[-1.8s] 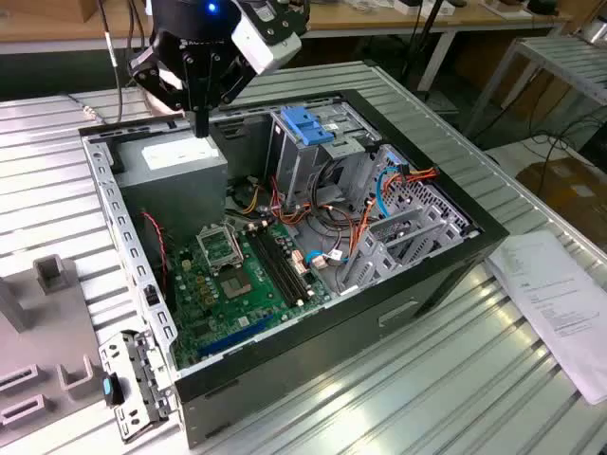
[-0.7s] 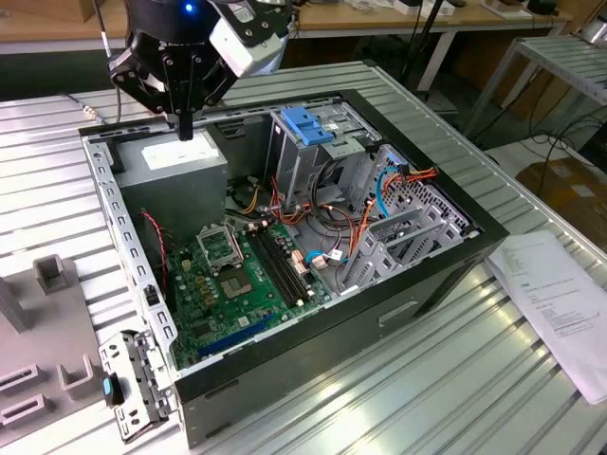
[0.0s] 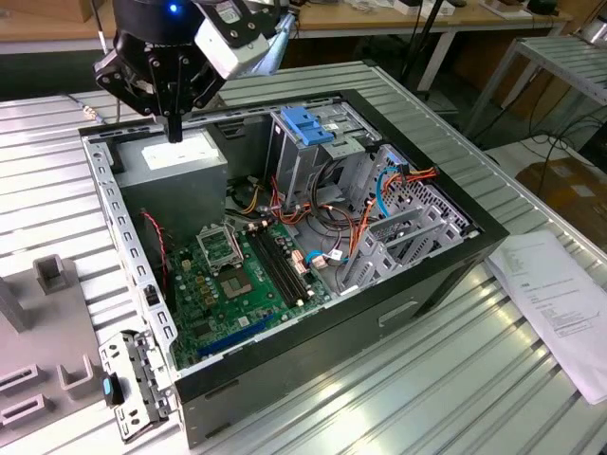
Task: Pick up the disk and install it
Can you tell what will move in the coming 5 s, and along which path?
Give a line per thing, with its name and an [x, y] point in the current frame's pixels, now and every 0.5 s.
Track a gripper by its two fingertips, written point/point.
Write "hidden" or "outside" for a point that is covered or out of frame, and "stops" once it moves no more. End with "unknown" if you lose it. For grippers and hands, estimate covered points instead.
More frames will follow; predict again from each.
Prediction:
gripper: [182, 142]/[181, 142] [174, 143]/[174, 143] [169, 145]/[168, 145] [161, 146]/[161, 146] [153, 148]/[152, 148] [133, 152]/[132, 152] [118, 156]/[117, 156] [97, 160]/[96, 160] [80, 164]/[79, 164] [62, 168]/[62, 168] [34, 174]/[33, 174]

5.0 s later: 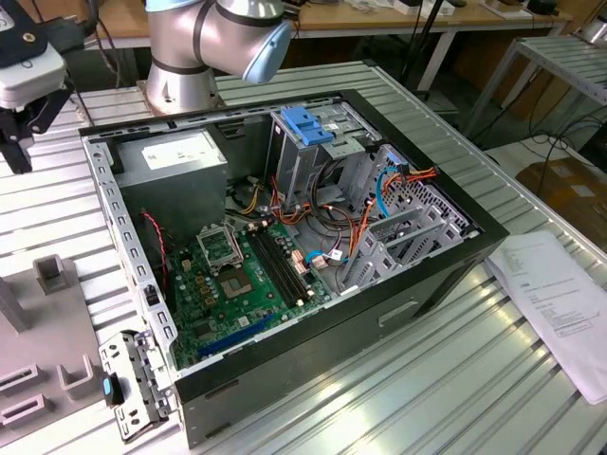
gripper: [34, 174]/[33, 174] [16, 178]/[15, 178] outside outside outside outside outside outside outside outside outside

